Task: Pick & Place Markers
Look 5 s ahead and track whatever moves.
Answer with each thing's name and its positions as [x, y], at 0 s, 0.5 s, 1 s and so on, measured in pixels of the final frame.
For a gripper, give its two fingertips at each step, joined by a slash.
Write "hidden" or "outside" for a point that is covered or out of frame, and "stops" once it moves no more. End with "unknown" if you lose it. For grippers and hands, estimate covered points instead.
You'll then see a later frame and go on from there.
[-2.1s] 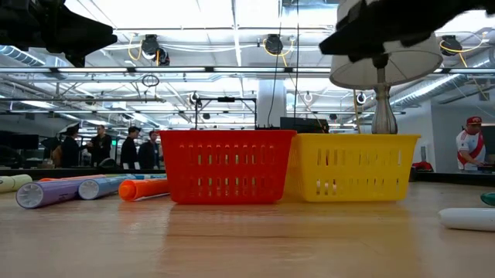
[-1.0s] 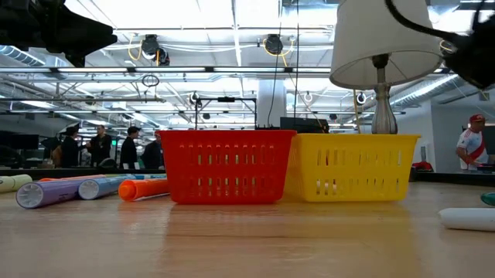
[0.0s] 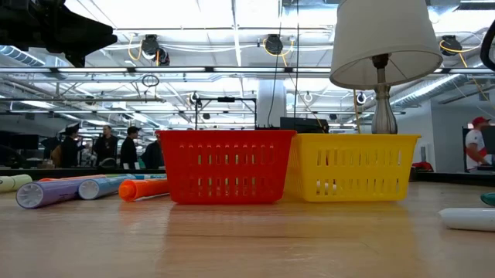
white marker with black cap: hidden hidden hidden hidden hidden hidden [415, 96] [381, 83] [385, 51] [415, 33] [424, 27]
robot's right gripper: outside outside outside outside outside outside [418, 80]/[418, 81] [370, 65]/[369, 66] [380, 41]/[379, 41] [421, 13]/[418, 14] [426, 16]/[423, 17]

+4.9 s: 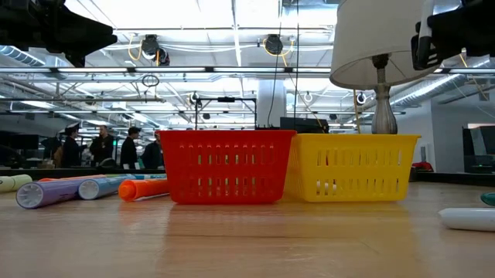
white marker with black cap: [425, 30] [419, 12] [381, 34] [347, 61] [336, 106] [337, 146] [346, 185] stops
robot's right gripper: [426, 15]/[423, 17] outside [391, 0]/[389, 2] [345, 42]/[344, 43] [337, 84]/[335, 85] [337, 82]/[334, 84] [337, 82]/[334, 84] [347, 13]/[342, 17] [412, 8]/[392, 23] outside outside

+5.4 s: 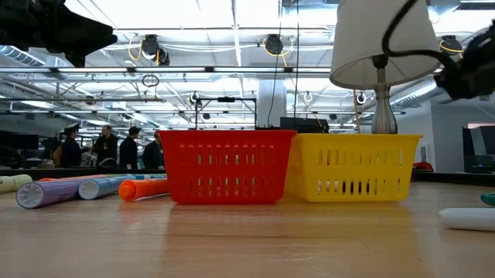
white marker with pink cap: hidden hidden hidden hidden hidden hidden hidden hidden [458, 114] [392, 92] [370, 73]
robot's right gripper: outside outside outside outside outside outside outside outside [446, 109]/[446, 109] [382, 76]/[382, 77] [364, 59]/[364, 60]

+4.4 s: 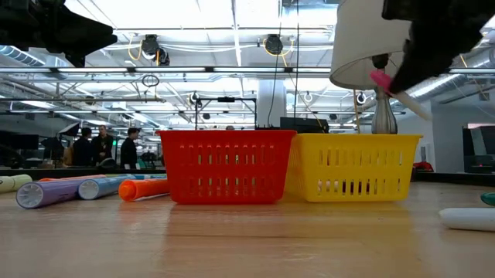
white marker with pink cap: [401, 95] [368, 84] [377, 49] [360, 52] [333, 83] [335, 122] [337, 161] [339, 188] stops
robot's right gripper: [394, 83]/[394, 83] [360, 67]/[359, 68] [382, 33]/[381, 34] [363, 33]/[362, 33] [325, 77]/[324, 78] [325, 105]/[324, 106] [327, 108]/[325, 109] [329, 106]/[323, 111] [397, 98]/[384, 103] outside outside

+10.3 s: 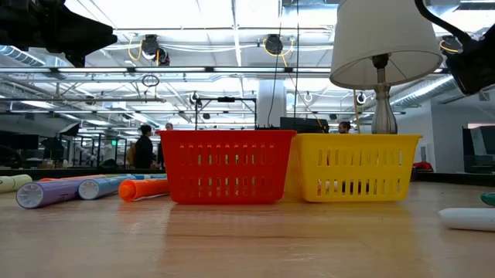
white marker with green cap: hidden hidden [462, 127] [421, 111] [380, 95] [355, 77] [342, 59] [319, 95] [336, 133] [335, 133] [339, 166]
robot's right gripper: outside outside [452, 114]/[451, 114] [408, 123]/[408, 124] [370, 90]/[369, 90] [360, 71]/[359, 72] [348, 51]/[348, 52] [326, 84]/[325, 84] [337, 117]/[336, 118] [336, 120]/[335, 120] [336, 118]/[333, 120]

